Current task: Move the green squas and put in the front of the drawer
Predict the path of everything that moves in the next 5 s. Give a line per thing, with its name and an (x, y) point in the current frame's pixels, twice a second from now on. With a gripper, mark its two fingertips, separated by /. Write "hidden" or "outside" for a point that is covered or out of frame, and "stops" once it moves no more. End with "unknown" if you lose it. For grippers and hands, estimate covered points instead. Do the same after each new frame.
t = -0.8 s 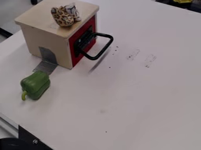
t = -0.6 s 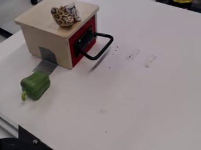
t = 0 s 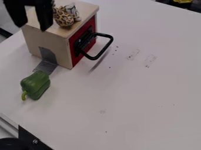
green bell pepper: (35, 85) (35, 85) (35, 85) (35, 85) (35, 86) (40, 71) (68, 39) (109, 24) (139, 28) (152, 37) (152, 39)
black robot gripper: (21, 26)/(45, 30) (4, 60)/(25, 68) (4, 80)/(24, 86) (13, 86)/(32, 91) (22, 88)/(40, 95) (29, 75)/(49, 84) (58, 44)/(79, 52) (100, 29)/(121, 34) (129, 31)/(149, 37) (141, 38)/(160, 46) (141, 40)/(160, 48)

